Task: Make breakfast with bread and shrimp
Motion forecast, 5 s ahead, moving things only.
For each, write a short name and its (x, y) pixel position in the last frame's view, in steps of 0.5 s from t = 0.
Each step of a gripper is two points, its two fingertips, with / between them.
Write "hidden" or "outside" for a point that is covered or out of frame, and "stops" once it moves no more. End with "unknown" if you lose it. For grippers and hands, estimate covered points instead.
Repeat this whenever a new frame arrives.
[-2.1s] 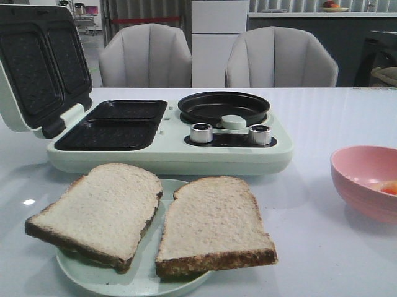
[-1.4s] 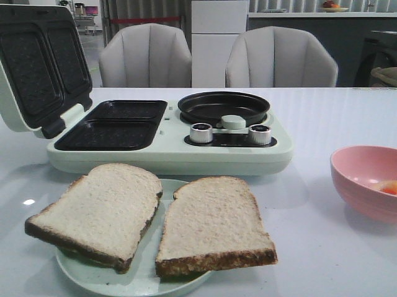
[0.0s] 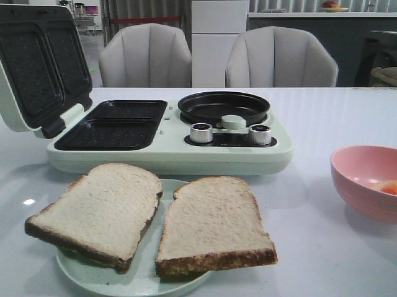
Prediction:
pale bread slice: (98, 215) (98, 215) (98, 215) (98, 215) (98, 215) (98, 215) (101, 214) (105, 195) (103, 84) (118, 47) (133, 78)
robot's left gripper: outside outside outside outside (36, 176)/(21, 234) (53, 179)/(41, 229) (52, 190)/(47, 213) (51, 166)/(49, 183) (21, 44)/(28, 61) (63, 18)/(69, 30) (95, 46)/(99, 56)

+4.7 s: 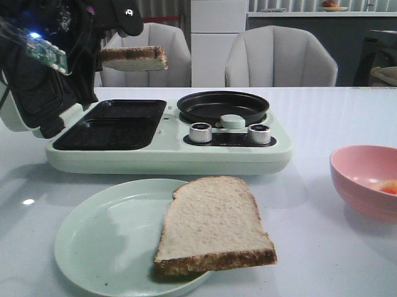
pale bread slice: (131, 59) (134, 90) (134, 100) (136, 102) stops
brown bread slice: (215, 226) (215, 226) (215, 226) (215, 226) (215, 226) (215, 226) (215, 226) (215, 226) (215, 226) (216, 222) (221, 197)
robot's left gripper: (84, 31)/(89, 42) (99, 69)/(102, 78) (95, 67)/(103, 92) (85, 24)/(97, 56) (34, 8)/(58, 30) outside outside stops
robot's right gripper: outside outside outside outside outside outside outside outside (286, 179)/(332, 210) (220, 218)/(263, 241) (229, 227)/(247, 237)

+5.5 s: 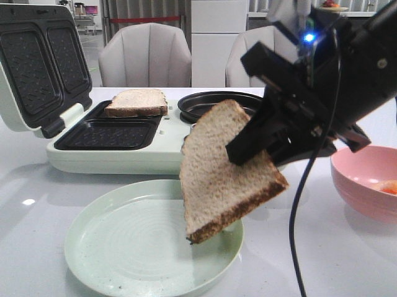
brown bread slice: (226, 171) (162, 122) (113, 90) (116, 115) (118, 123) stops
robot's right gripper: (231, 158)/(248, 168) (154, 51)/(170, 66) (119, 83)/(132, 93) (121, 85)/(148, 106) outside/(222, 6) outside outside outside stops

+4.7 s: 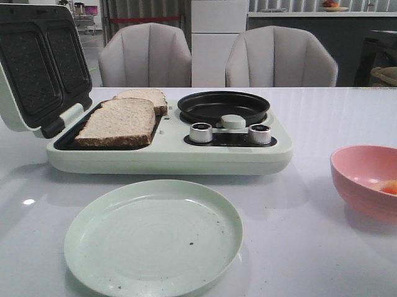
sandwich maker lid: (41, 69) (41, 69) (68, 68) (105, 104) (112, 112) stops
pink bowl: (373, 183) (373, 183) (373, 183) (373, 183) (373, 183) (373, 183) (373, 183) (373, 183) (373, 183) (361, 163) (329, 110)
shrimp: (389, 188) (389, 188) (389, 188) (389, 188) (389, 188) (389, 188) (389, 188) (389, 188) (389, 188) (375, 171) (336, 125)
shrimp: (386, 186) (386, 186) (386, 186) (386, 186) (386, 186) (386, 186) (386, 186) (386, 186) (386, 186) (372, 169) (336, 122)
robot's left gripper: outside outside (15, 15)/(21, 10) (81, 1)/outside outside outside stops

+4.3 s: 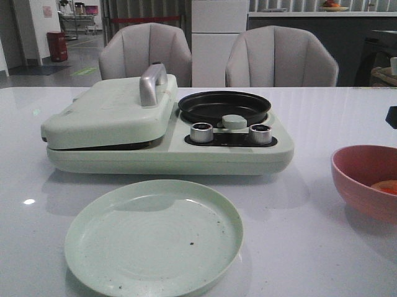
pink bowl: (373, 183) (341, 130) (308, 76) (275, 23) (247, 22) (249, 5) (247, 6) (268, 4) (290, 3) (368, 80) (382, 142)
shrimp: (389, 188) (350, 142) (311, 96) (272, 49) (246, 51) (241, 108) (241, 117) stops
shrimp: (386, 186) (349, 139) (312, 93) (276, 46) (247, 44) (251, 28) (247, 42) (228, 75) (208, 109) (205, 116) (205, 116)
robot's right gripper: outside outside outside outside outside outside outside (235, 11)/outside outside outside outside

